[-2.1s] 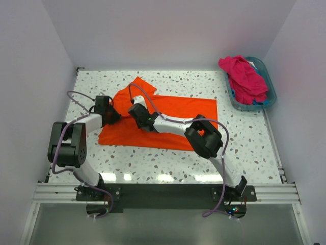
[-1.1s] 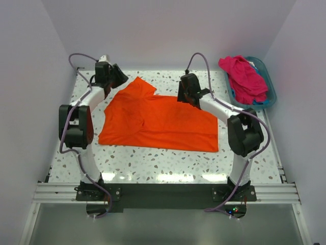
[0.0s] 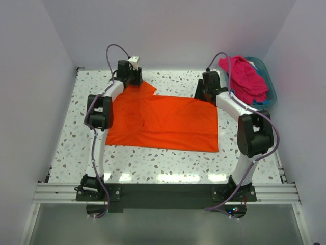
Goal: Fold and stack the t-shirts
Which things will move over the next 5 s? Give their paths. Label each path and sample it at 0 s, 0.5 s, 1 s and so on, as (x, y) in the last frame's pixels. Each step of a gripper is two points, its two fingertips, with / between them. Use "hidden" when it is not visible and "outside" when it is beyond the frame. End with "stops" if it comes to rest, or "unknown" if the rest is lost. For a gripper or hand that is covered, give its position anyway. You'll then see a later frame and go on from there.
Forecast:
robot's left gripper: (137, 79)/(143, 80) (137, 79)/(142, 80) (130, 80)/(138, 81) (134, 80)/(137, 81) (137, 76)/(138, 76) (132, 78)/(138, 79) (132, 79)/(138, 80) (133, 81)/(137, 82) (132, 84)/(135, 84) (133, 83)/(133, 83) (130, 80)/(130, 80)
robot's right gripper: (197, 95)/(204, 97) (203, 95)/(210, 97) (204, 98)/(211, 100) (208, 97)/(215, 99) (209, 101)/(216, 103) (211, 99)/(218, 102) (211, 101)/(218, 103) (211, 100)/(218, 103) (212, 100)/(219, 102) (212, 99)/(218, 101) (213, 98)/(213, 98)

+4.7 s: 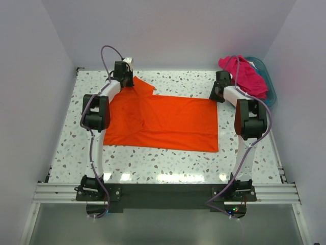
orange t-shirt: (156, 118) (153, 115) (152, 111) (152, 115) (153, 118) (153, 121) stops
robot's left gripper: (132, 82)/(133, 82) (128, 78)/(128, 78) (128, 73)/(128, 73) (123, 77)/(123, 77) (117, 92)/(118, 92) (113, 97)/(113, 97) (108, 114)/(113, 110) (109, 106)/(113, 102) (113, 103)/(119, 98) (116, 114)/(119, 112) (117, 114)/(120, 113)
robot's right gripper: (213, 99)/(217, 100) (212, 96)/(212, 96) (210, 93)/(210, 93) (212, 96)/(212, 96) (213, 106)/(213, 106) (213, 111)/(213, 111) (210, 115)/(216, 118) (192, 105)/(198, 107) (161, 104)/(167, 105) (140, 104)/(146, 104) (132, 106)/(139, 106)

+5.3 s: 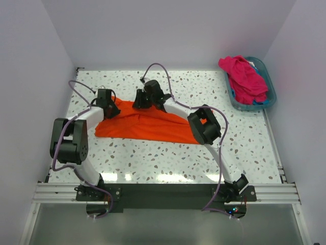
robot's left gripper: (116, 114)/(118, 113) (114, 110)/(116, 109) (113, 100)/(115, 99) (115, 104)/(116, 102) (110, 107)/(111, 105) (108, 102)/(109, 101) (107, 99)/(110, 96) (114, 118)/(119, 114) (114, 115)/(118, 111) (116, 110)/(116, 110) (115, 110)/(115, 110)
robot's right gripper: (132, 106)/(136, 106) (135, 110)/(135, 110) (132, 115)/(132, 115) (133, 125)/(133, 125) (134, 120)/(139, 118) (165, 116)/(171, 116) (169, 114)/(175, 115) (170, 115)/(175, 115) (170, 115)/(176, 116) (170, 115)/(176, 115) (158, 112)/(164, 111)

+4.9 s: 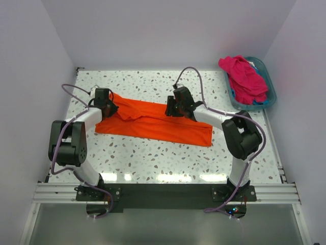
orange t-shirt: (152, 120) (152, 120) (152, 120) (152, 120) (152, 120) (153, 120) (154, 120) (145, 120) (135, 121) stops
robot's left gripper: (116, 110)/(116, 110) (114, 115)/(114, 115) (115, 124)/(115, 124) (114, 124)/(114, 124) (115, 122)/(115, 121) (111, 112)/(114, 109) (117, 112)/(118, 111) (126, 90)/(128, 89) (141, 76)/(150, 71) (119, 91)/(126, 87) (116, 142)/(122, 138)
robot's right gripper: (165, 113)/(171, 113) (141, 113)/(147, 112) (143, 110)/(149, 108) (148, 117)/(151, 116) (150, 119)/(154, 118) (160, 101)/(165, 100) (187, 114)/(192, 114) (175, 133)/(180, 133) (142, 134)/(152, 133) (157, 137)/(167, 135) (163, 156)/(171, 155)

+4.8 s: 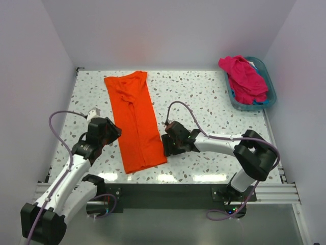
orange t-shirt: (135, 121) (135, 121) (135, 121) (136, 121) (135, 121) (134, 115) (134, 109) (133, 107) stops
robot's left gripper: (115, 133)/(121, 129) (121, 158)/(128, 153) (125, 171)/(132, 166) (130, 172)/(130, 172) (133, 165)/(133, 165) (126, 134)/(126, 134) (123, 123)/(123, 123) (120, 117)/(120, 117) (114, 116)/(122, 108) (121, 112)/(122, 111) (122, 114)/(122, 113)
robot's right gripper: (164, 154)/(172, 153) (162, 160)/(169, 158) (161, 162)/(165, 162) (166, 164)/(166, 164) (164, 159)/(164, 159) (148, 129)/(148, 129) (147, 113)/(147, 113) (147, 105)/(147, 105) (143, 97)/(151, 98) (148, 102)/(153, 102) (149, 118)/(152, 118)

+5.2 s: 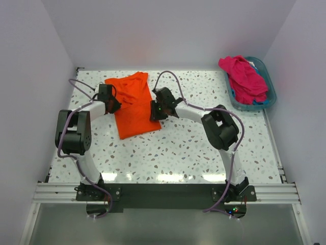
orange t-shirt: (133, 105) (133, 105) (133, 105) (132, 103) (133, 102) (137, 101) (148, 107) (154, 115) (160, 122) stops
robot's left gripper: (119, 108)/(119, 107) (112, 104)/(118, 99) (123, 112)/(124, 111) (120, 112)/(121, 111) (118, 110)/(122, 105) (119, 107)/(121, 105) (133, 115)/(134, 114) (131, 127)/(136, 124) (139, 98)/(145, 95) (145, 100)/(152, 98) (149, 98)/(150, 98)
robot's right gripper: (150, 120)/(153, 119) (151, 120)/(154, 120) (143, 105)/(147, 105) (143, 108)/(147, 107) (146, 107)/(150, 107) (149, 105)/(153, 105) (164, 116)/(168, 116) (172, 130)/(178, 130) (169, 107)/(175, 107) (177, 99)/(183, 100) (171, 92)/(176, 93)

